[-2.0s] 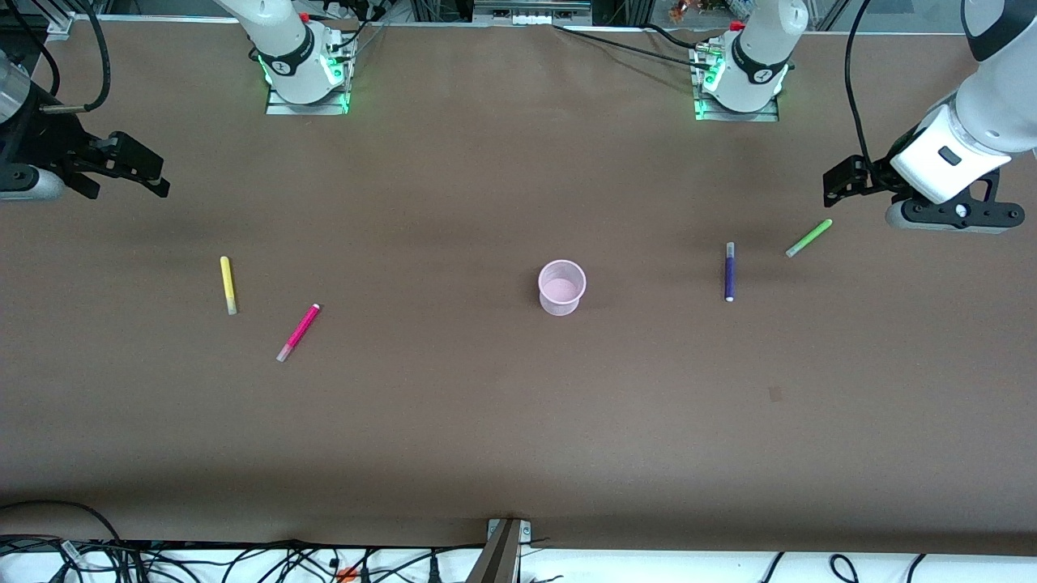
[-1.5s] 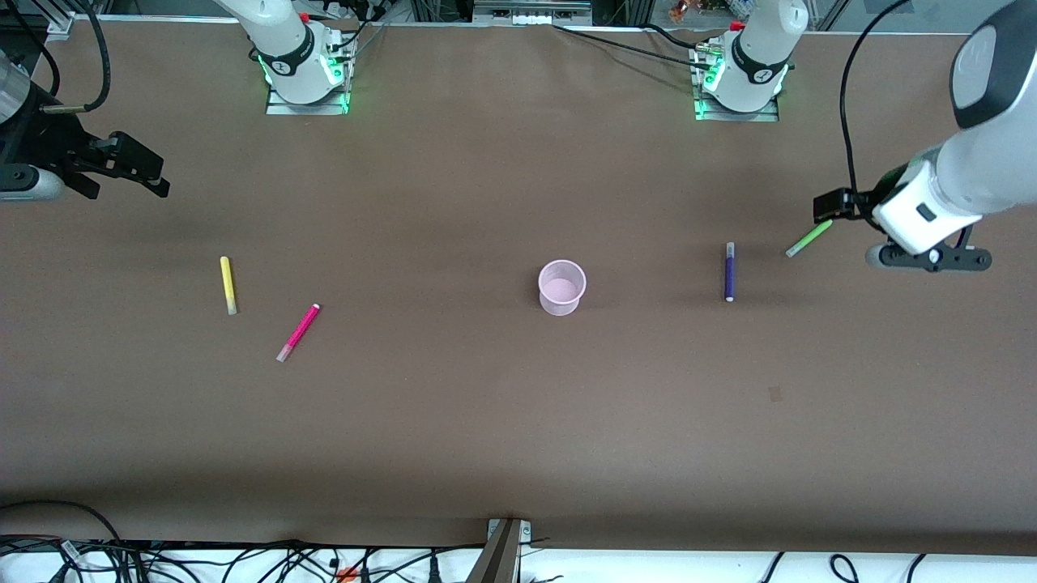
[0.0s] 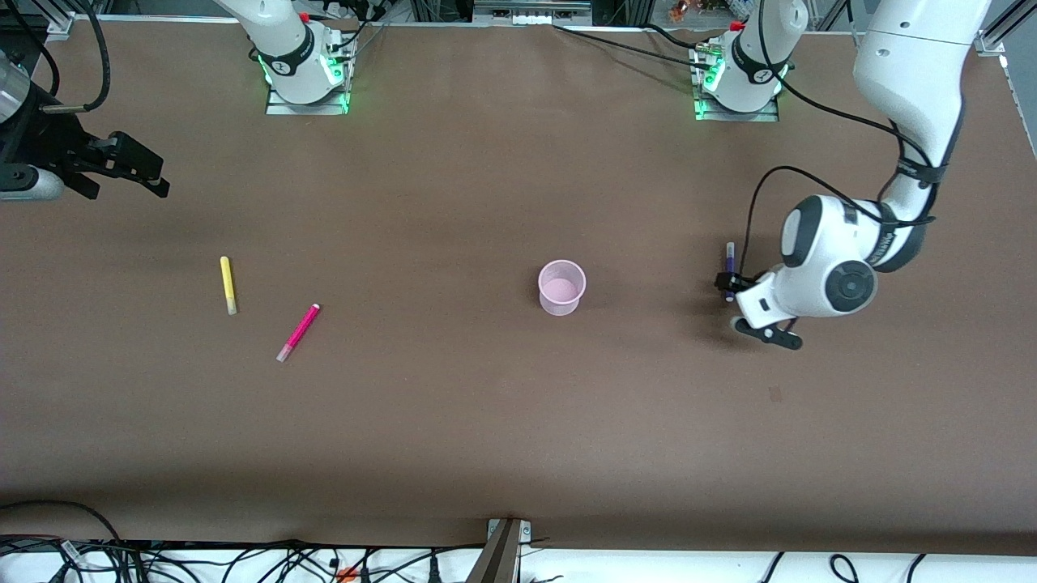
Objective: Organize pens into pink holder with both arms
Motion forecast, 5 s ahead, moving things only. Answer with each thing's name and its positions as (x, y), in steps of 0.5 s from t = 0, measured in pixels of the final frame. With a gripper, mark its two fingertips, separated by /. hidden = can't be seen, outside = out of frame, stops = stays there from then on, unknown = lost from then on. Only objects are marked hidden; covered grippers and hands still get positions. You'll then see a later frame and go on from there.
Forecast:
purple pen: (729, 272) (729, 272) (729, 272) (729, 272) (719, 283) (709, 294) (641, 288) (561, 277) (575, 283) (568, 275) (565, 286)
pink pen: (298, 332) (298, 332) (298, 332) (298, 332) (298, 332) (298, 332) (298, 332) (298, 332) (298, 332) (294, 332) (268, 328)
robot's left gripper: (721, 286)/(760, 299) (706, 272)/(743, 287) (715, 275)/(729, 280) (719, 279)/(726, 281) (720, 288)/(728, 291) (715, 301)/(722, 307) (612, 277)/(615, 286) (538, 270)/(537, 280) (565, 273)/(562, 283) (553, 257)/(550, 266) (561, 263)/(554, 280)
robot's right gripper: (100, 194)/(163, 192) (100, 194)/(163, 192) (100, 194)/(164, 193) (118, 220)/(180, 219) (177, 270)/(232, 270) (250, 297)/(296, 307) (279, 306)/(315, 323) (293, 298)/(320, 313) (305, 305)/(317, 312) (307, 305)/(314, 308) (283, 290)/(290, 294)

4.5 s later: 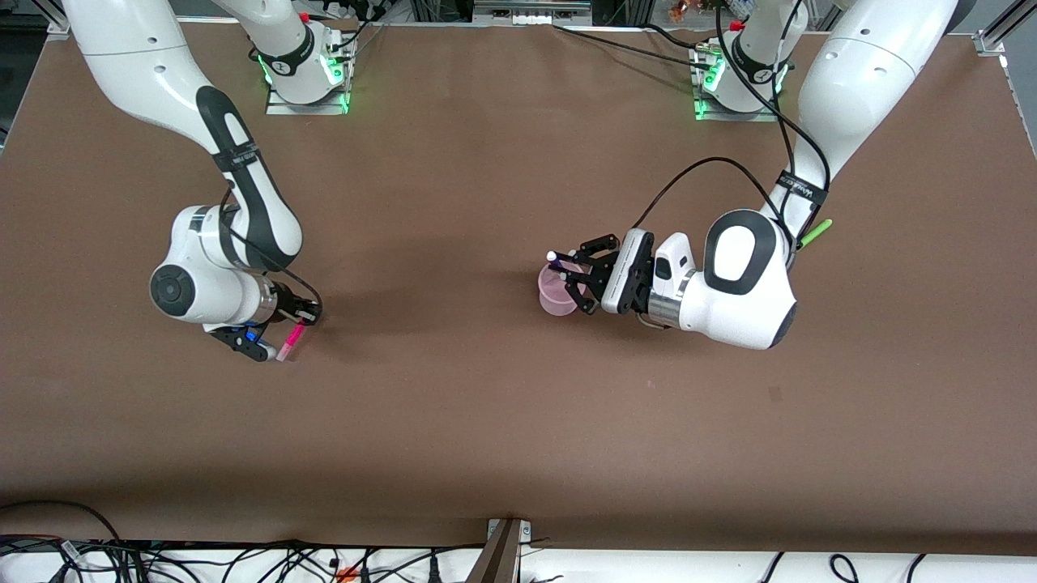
pink pen: (296, 332) (270, 329) (246, 308) (339, 292) (441, 277) (520, 276) (574, 278) (580, 274) (573, 280) stops
robot's left gripper: (554, 257)/(550, 266) (560, 264)/(555, 278) (588, 259)/(576, 307) (649, 273)/(658, 324) (719, 259)/(750, 301) (773, 268)/(823, 300) (849, 279)/(909, 306) (889, 282)/(959, 300) (875, 235)/(946, 245) (872, 204)/(940, 211) (870, 212)/(938, 220)
robot's right gripper: (308, 305)/(315, 309) (285, 291)/(293, 295) (260, 266)/(268, 269) (299, 249)/(307, 254) (462, 241)/(468, 248) (575, 251)/(578, 259) (596, 262)/(597, 272) (605, 259)/(606, 267) (594, 263)/(595, 272) (587, 262)/(591, 283) (553, 266)/(567, 303)

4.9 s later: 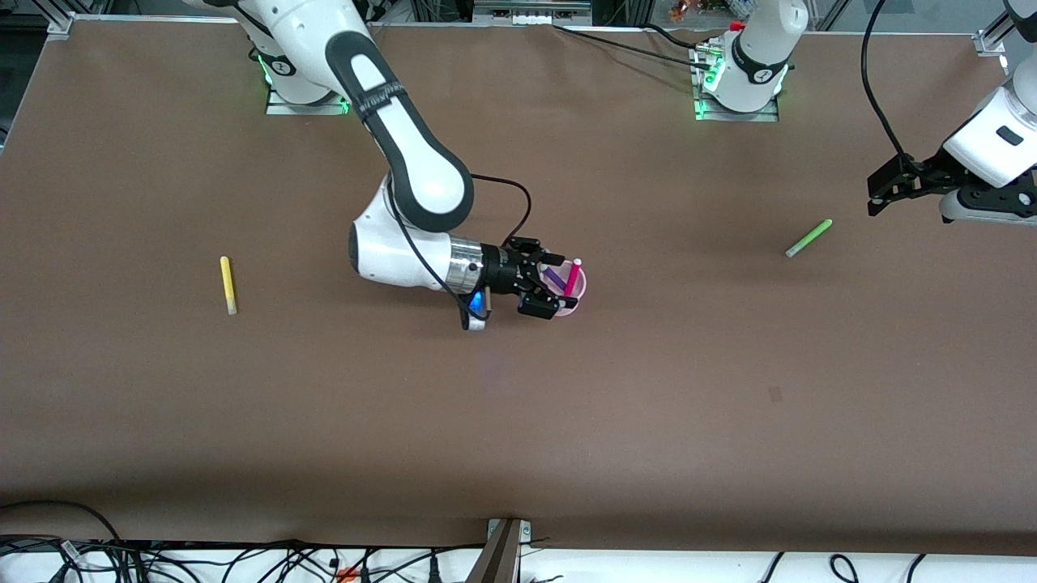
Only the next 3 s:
robot's right gripper: (563, 263)/(575, 302) (452, 283)/(481, 312) (322, 262)/(369, 273) (223, 221)/(280, 221) (167, 224)/(230, 217) (147, 197)/(209, 189) (123, 172)/(185, 170)

